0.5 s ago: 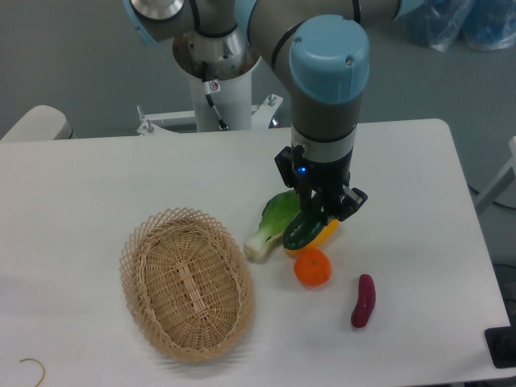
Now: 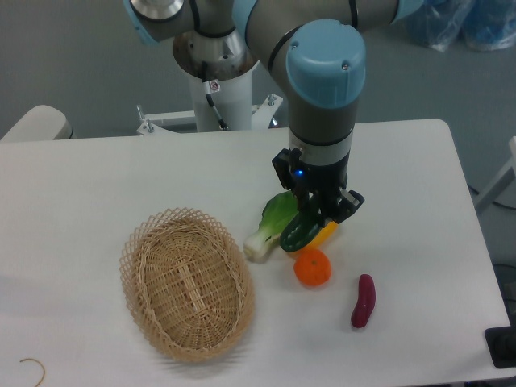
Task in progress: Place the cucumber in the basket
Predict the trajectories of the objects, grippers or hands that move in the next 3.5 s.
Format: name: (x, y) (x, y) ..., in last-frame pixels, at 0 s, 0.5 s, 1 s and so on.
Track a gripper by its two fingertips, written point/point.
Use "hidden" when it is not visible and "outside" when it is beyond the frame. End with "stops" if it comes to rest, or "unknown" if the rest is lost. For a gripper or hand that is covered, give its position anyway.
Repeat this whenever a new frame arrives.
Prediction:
dark green cucumber: (311, 219) (273, 243) (235, 267) (204, 286) (200, 288) (196, 293) stops
gripper: (323, 223)/(304, 210) (292, 229)/(272, 216) (227, 250)/(205, 244) (217, 295)/(195, 296) (207, 291)/(187, 293) (214, 290)/(174, 292) (223, 314)/(168, 321) (317, 282)/(257, 284)

